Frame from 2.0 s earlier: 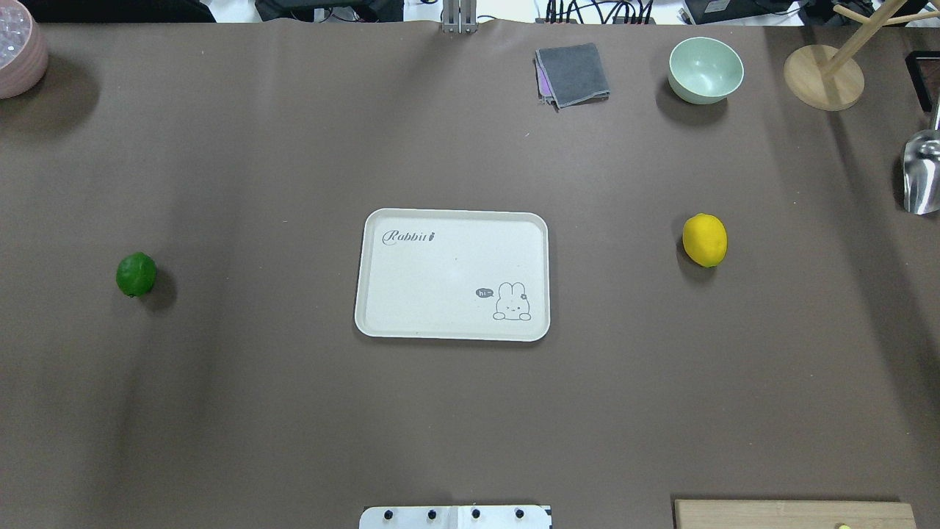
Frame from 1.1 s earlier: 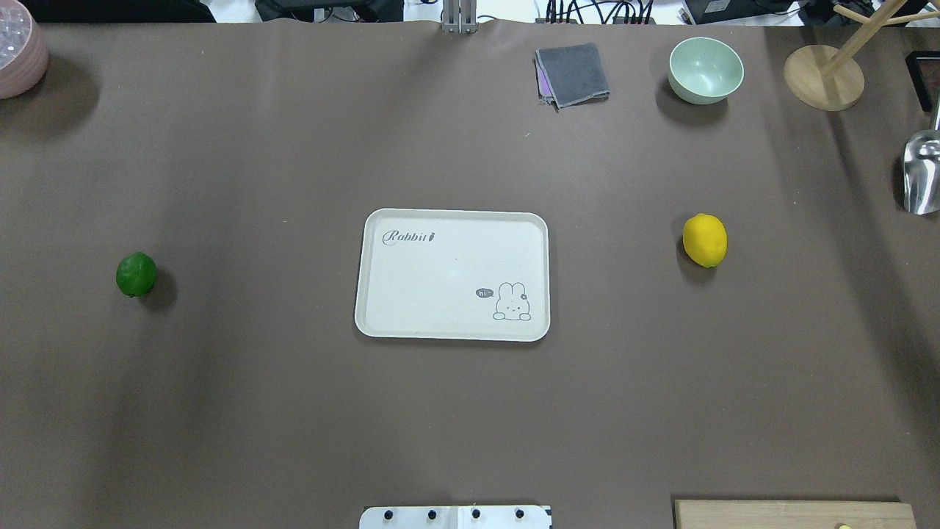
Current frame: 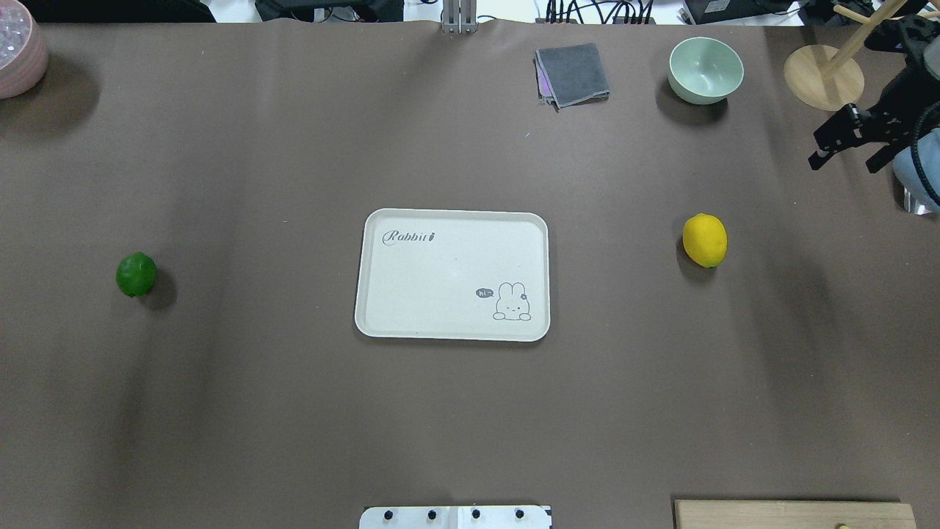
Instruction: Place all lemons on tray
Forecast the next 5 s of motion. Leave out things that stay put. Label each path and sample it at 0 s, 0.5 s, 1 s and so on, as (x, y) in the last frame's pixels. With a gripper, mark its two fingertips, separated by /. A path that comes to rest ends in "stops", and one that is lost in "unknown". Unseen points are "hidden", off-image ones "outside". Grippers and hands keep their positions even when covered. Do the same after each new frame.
green lime: (137, 275) (137, 275) (137, 275) (137, 275) (137, 275) (137, 275) (137, 275) (137, 275) (137, 278) (157, 265) (209, 260)
yellow lemon: (705, 240) (705, 240) (705, 240) (705, 240) (705, 240) (705, 240) (710, 241) (687, 228) (625, 218) (553, 228) (528, 240)
robot's left gripper: outside outside outside (61, 205)/(116, 204) (89, 238)/(141, 240) (96, 242)/(148, 244) (109, 258)/(159, 260) (112, 276)/(161, 276) (125, 284)/(154, 284) (146, 278)/(174, 276) (192, 253)/(219, 252)
robot's right gripper: (809, 166)/(863, 168) (731, 172)/(783, 172) (695, 192)/(743, 190) (687, 206)/(736, 204) (681, 220)/(729, 218) (680, 234)/(728, 231) (694, 242)/(727, 241) (678, 232)/(711, 230) (611, 215)/(646, 216) (533, 228)/(570, 229) (487, 242)/(523, 241)

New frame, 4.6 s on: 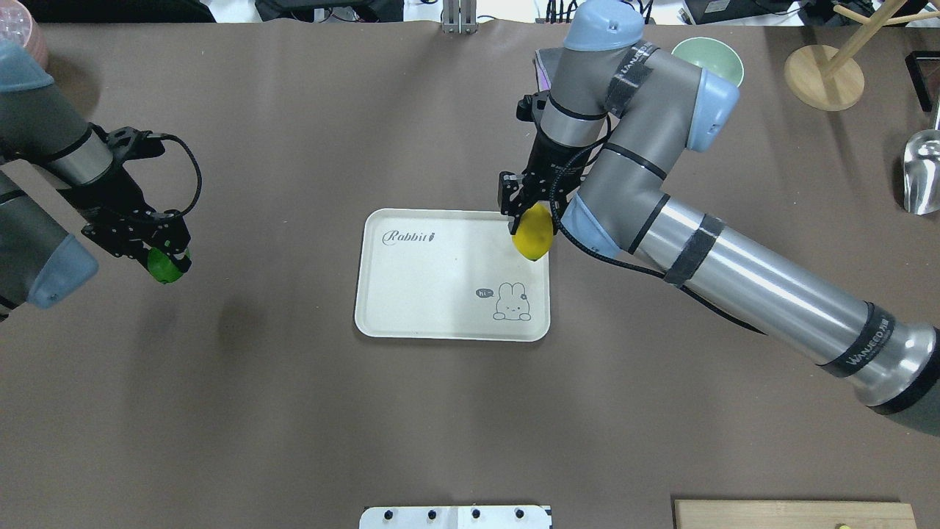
green lime: (164, 260) (226, 260) (287, 259) (339, 258) (366, 258) (393, 258) (413, 257) stops
yellow lemon: (533, 232) (527, 243) (520, 254) (515, 262) stops
robot's left gripper: (159, 270)/(186, 268) (209, 252)/(236, 253) (277, 262)/(303, 263) (341, 266)/(368, 266) (386, 256)/(412, 257) (390, 253)/(433, 254) (300, 208)/(350, 201) (115, 134)/(168, 130) outside outside outside
robot's right gripper: (516, 231)/(552, 231) (485, 246)/(521, 245) (490, 253)/(526, 252) (499, 264)/(534, 264) (501, 261)/(545, 261) (529, 234)/(579, 237) (599, 193)/(648, 200) (712, 191)/(756, 195) (807, 218)/(852, 217) (909, 192)/outside outside

